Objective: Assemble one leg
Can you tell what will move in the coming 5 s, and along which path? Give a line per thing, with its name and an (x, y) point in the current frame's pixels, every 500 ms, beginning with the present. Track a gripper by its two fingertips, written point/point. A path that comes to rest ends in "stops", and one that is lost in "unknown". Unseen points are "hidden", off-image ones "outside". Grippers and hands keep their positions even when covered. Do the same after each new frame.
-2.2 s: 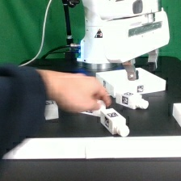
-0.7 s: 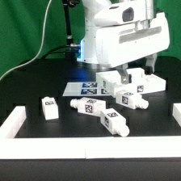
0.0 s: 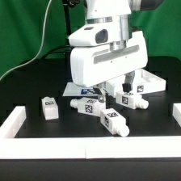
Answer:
white table leg: (115, 122) (115, 122) (118, 121) (118, 112) (96, 89) (75, 79) (67, 85) (64, 92) stops
gripper: (106, 100)/(125, 92) (104, 116)/(126, 107) (103, 124)/(121, 116) (107, 121)/(116, 117) (72, 78)/(82, 76) (70, 80)/(80, 78) (55, 86)/(64, 84) (55, 92)/(64, 90) (61, 81)/(81, 77) (92, 83)/(113, 79) (105, 83)/(124, 79)

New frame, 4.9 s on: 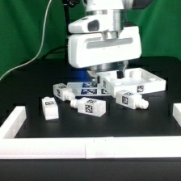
white table leg: (131, 100) (131, 100) (131, 100) (127, 95) (108, 81) (87, 78) (85, 86) (90, 88) (93, 90) (92, 91) (90, 91)
gripper: (98, 83)/(118, 78) (123, 94)/(141, 89) (117, 101)/(135, 96) (121, 99)/(129, 97) (95, 74)/(104, 72) (75, 77)/(83, 75) (77, 87)/(85, 84) (79, 88)/(88, 85) (87, 90)/(95, 88) (82, 91)/(91, 89) (79, 92)/(93, 88)

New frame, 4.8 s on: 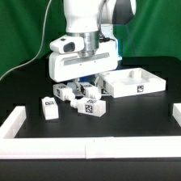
white square tabletop: (131, 82) (131, 82) (131, 82) (131, 82) (131, 82) (132, 83) (133, 83) (144, 73) (145, 73) (150, 73) (148, 81)
gripper: (82, 91)/(90, 89) (78, 90)/(97, 85) (92, 73)/(111, 69) (102, 90)/(120, 86) (102, 92)/(120, 87) (110, 90)/(113, 89) (111, 90)/(112, 89) (116, 80)/(118, 79) (116, 80)/(118, 80) (112, 78)/(115, 78) (110, 83)/(113, 82)

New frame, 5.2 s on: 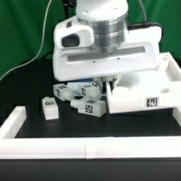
white table leg: (89, 107) (89, 107) (89, 106) (88, 106) (86, 106) (85, 106) stops
white square tabletop: (147, 84) (142, 95) (145, 107) (146, 116) (146, 119) (145, 121) stops
gripper: (106, 91)/(109, 91) (100, 100)/(102, 100) (100, 119)/(102, 119) (105, 126)/(108, 126) (104, 129)/(108, 129) (84, 118)/(112, 116) (49, 103)/(81, 100) (46, 105)/(78, 101) (36, 102)/(66, 98) (39, 106)/(68, 100) (34, 109)/(63, 104)

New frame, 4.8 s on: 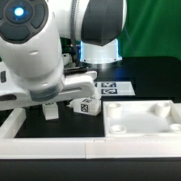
white table leg: (50, 108) (50, 108) (50, 108) (50, 108) (51, 108) (59, 98) (69, 89) (110, 78) (126, 83) (142, 88) (155, 93)
gripper: (34, 108)/(63, 103) (35, 109)/(63, 106) (35, 111)/(63, 107) (37, 112)/(65, 108) (46, 111)/(58, 109) (50, 97)/(63, 95) (64, 87)/(78, 86) (105, 65)/(120, 64) (106, 60)/(122, 60) (167, 70)/outside (179, 71)/outside

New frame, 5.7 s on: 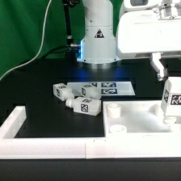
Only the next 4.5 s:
white table leg: (175, 100) (179, 107) (179, 110) (175, 110) (175, 110) (175, 110) (175, 110) (176, 110) (177, 110) (177, 110)
white square tabletop: (145, 122) (145, 121) (144, 121) (141, 121) (141, 121) (141, 121) (141, 121) (143, 122) (146, 122) (146, 122)
gripper: (169, 78)/outside (178, 85)/outside (176, 88)/outside (171, 89)/outside (164, 92)/outside (163, 98)/outside (164, 100)/outside (168, 99)/outside (174, 98)/outside (176, 98)/outside

